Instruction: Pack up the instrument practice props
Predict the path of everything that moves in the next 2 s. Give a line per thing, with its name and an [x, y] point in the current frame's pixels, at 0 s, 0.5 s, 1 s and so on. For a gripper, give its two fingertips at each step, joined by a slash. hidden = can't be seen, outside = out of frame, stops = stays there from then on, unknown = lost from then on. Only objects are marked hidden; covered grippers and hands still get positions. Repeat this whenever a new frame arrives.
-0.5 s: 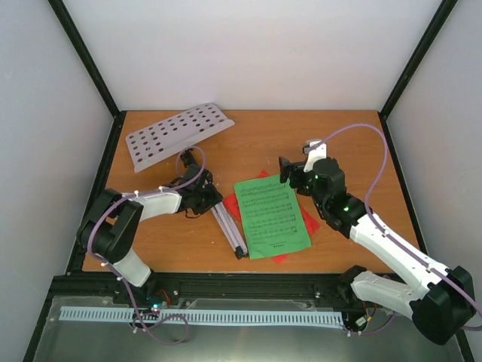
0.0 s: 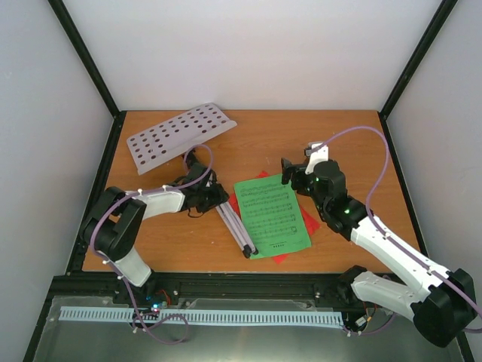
folded music stand with perforated tray: [194, 168] [197, 168] [201, 169] stops
robot's left gripper: [215, 202]/[227, 195] [216, 198]/[232, 191] [225, 142]/[246, 143] [107, 135]/[130, 124] [114, 192]/[136, 178]
robot's right gripper: [283, 159]/[313, 156] [281, 159]/[311, 153] [281, 129]/[313, 121] [364, 139]/[393, 152] [354, 182]/[381, 194]

